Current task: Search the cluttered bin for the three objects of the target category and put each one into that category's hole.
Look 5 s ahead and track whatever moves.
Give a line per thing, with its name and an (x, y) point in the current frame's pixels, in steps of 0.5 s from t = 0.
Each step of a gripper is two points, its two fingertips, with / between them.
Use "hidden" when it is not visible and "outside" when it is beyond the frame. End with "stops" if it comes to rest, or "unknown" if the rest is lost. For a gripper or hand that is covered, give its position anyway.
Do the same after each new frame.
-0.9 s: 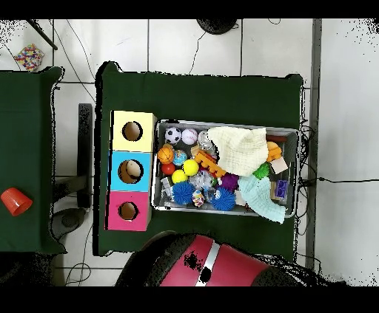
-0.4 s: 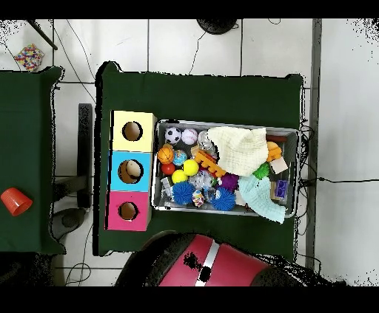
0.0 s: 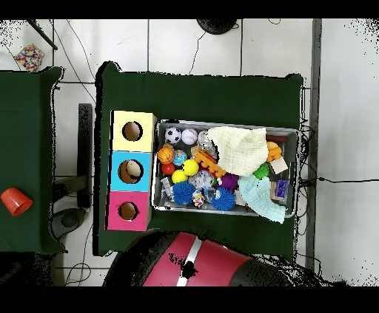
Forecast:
gripper: (197, 230)/(208, 230) (195, 229)/(206, 229) (195, 229)/(206, 229) (202, 229)/(213, 230) (205, 229)/(216, 230) (205, 227)/(216, 228) (204, 222)/(215, 223) (205, 220)/(216, 220) (201, 228)/(212, 228) (196, 233)/(207, 233) (195, 227)/(206, 227)

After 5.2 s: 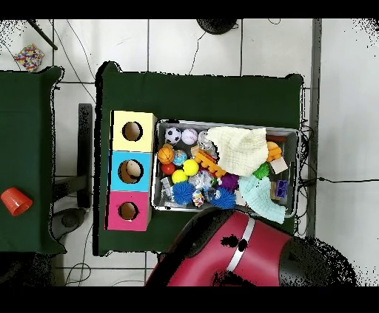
gripper: (199, 218)/(210, 218) (202, 228)/(213, 228) (199, 238)/(210, 238) (200, 228)/(212, 229) (203, 225)/(215, 227) (204, 223)/(216, 225) (203, 224)/(215, 225) (201, 223)/(212, 225) (192, 221)/(204, 222) (190, 226)/(202, 227) (190, 229)/(201, 230)

